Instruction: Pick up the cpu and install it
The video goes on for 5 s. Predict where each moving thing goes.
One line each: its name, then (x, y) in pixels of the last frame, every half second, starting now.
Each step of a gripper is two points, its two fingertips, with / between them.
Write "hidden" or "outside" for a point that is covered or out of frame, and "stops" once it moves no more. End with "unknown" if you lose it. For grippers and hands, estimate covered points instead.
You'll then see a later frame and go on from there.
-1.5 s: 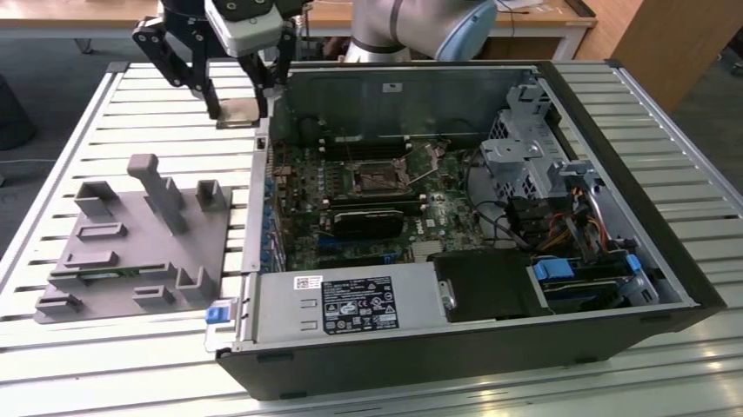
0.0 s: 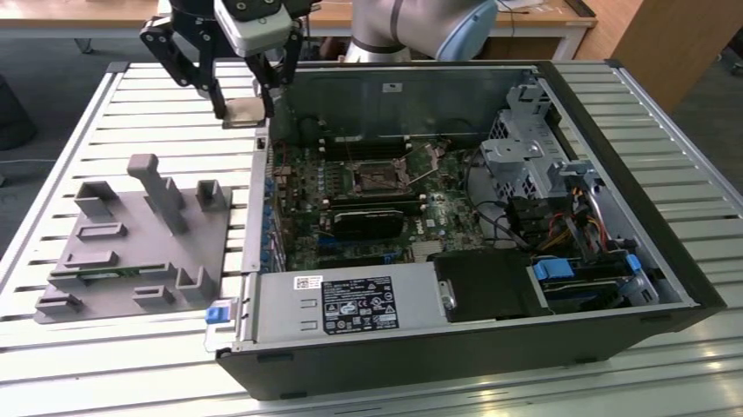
square silver CPU: (244, 112) (248, 112) (252, 112) (255, 112) (258, 112) (261, 112) (265, 111) (267, 111) (270, 111) stops
gripper: (269, 123)/(227, 124) (273, 123)/(232, 124) (277, 123)/(236, 124) (279, 123)/(238, 124) (282, 123)/(241, 124) (285, 123)/(244, 124) (289, 122)/(248, 124) (292, 122)/(251, 123) stops

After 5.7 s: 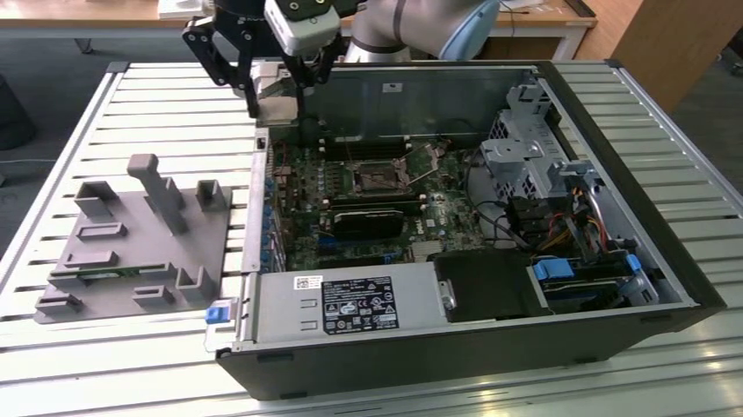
square silver CPU: (277, 111) (280, 111) (282, 111) (284, 111) (286, 111) (289, 110) (293, 110) (297, 110) (302, 110) (306, 110) (310, 110)
gripper: (299, 122)/(259, 123) (302, 122)/(262, 123) (305, 122)/(264, 123) (306, 122)/(266, 123) (308, 122)/(267, 123) (310, 121)/(269, 123) (314, 121)/(274, 122) (319, 121)/(279, 122) (323, 121)/(284, 122) (328, 120)/(288, 122) (331, 120)/(291, 121)

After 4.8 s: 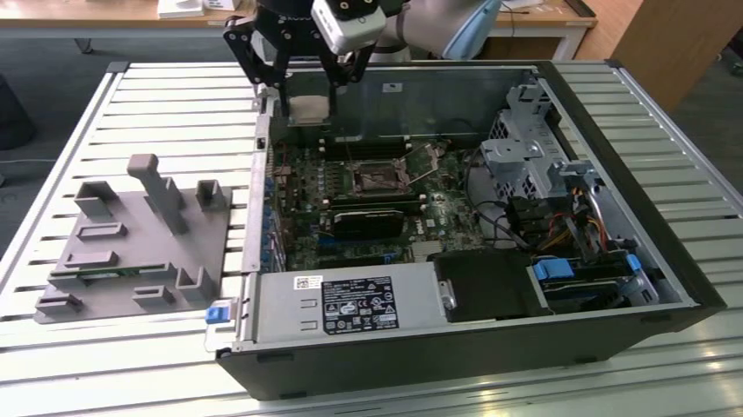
square silver CPU: (309, 110) (312, 110) (315, 110) (318, 110) (321, 109) (325, 109) (328, 108) (331, 108) stops
gripper: (330, 120)/(290, 121) (333, 120)/(294, 121) (335, 120)/(296, 121) (339, 120)/(299, 121) (343, 120)/(304, 121) (346, 120)/(307, 121) (349, 118)/(310, 119) (351, 116)/(312, 118) stops

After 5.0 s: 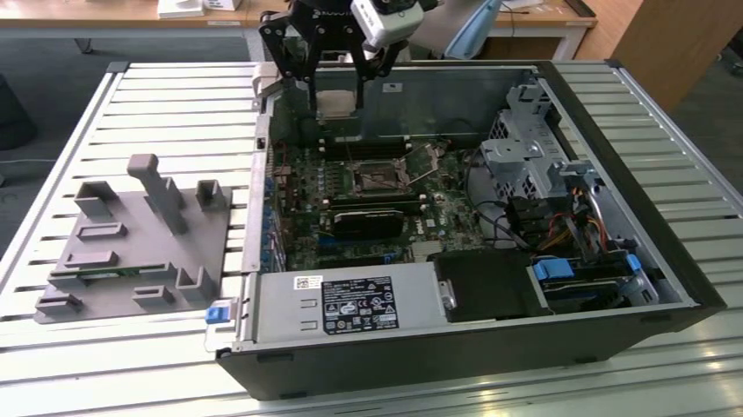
square silver CPU: (336, 104) (337, 104) (339, 104) (341, 103) (342, 103) (344, 103) (346, 101) stops
gripper: (355, 114)/(317, 115) (356, 114)/(318, 115) (358, 113)/(319, 115) (359, 113)/(321, 114) (361, 113)/(322, 114) (363, 112)/(325, 113) (364, 111)/(327, 112) stops

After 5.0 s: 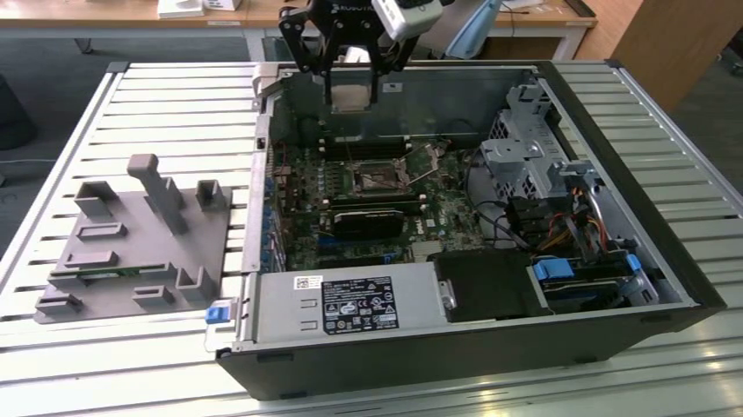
square silver CPU: (351, 98) (352, 98) (356, 97) (361, 96) (366, 96) (370, 96) (372, 96) (374, 96) stops
gripper: (369, 108)/(331, 109) (369, 107)/(332, 108) (373, 106)/(335, 107) (379, 106)/(342, 107) (384, 106)/(347, 107) (387, 106)/(350, 107) (389, 106)/(352, 106) (391, 105)/(354, 106) stops

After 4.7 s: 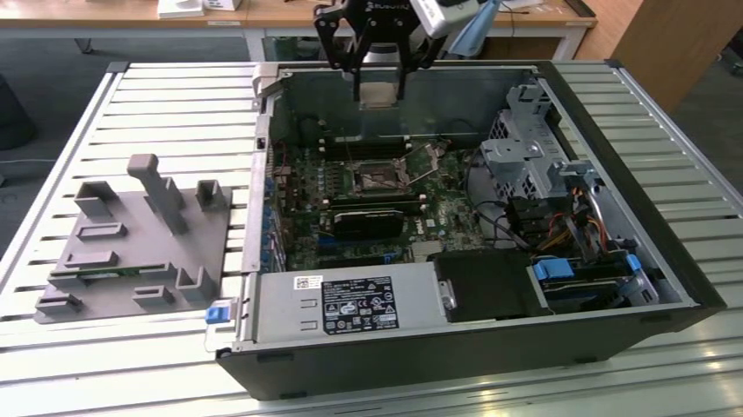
square silver CPU: (378, 95) (380, 95) (381, 95) (382, 93) (383, 92) (385, 91) (388, 90) (395, 89) stops
gripper: (394, 104)/(358, 105) (395, 104)/(359, 105) (397, 104)/(360, 105) (398, 103)/(362, 104) (399, 101)/(363, 102) (400, 99)/(365, 100) (404, 99)/(369, 100) (411, 98)/(375, 99) stops

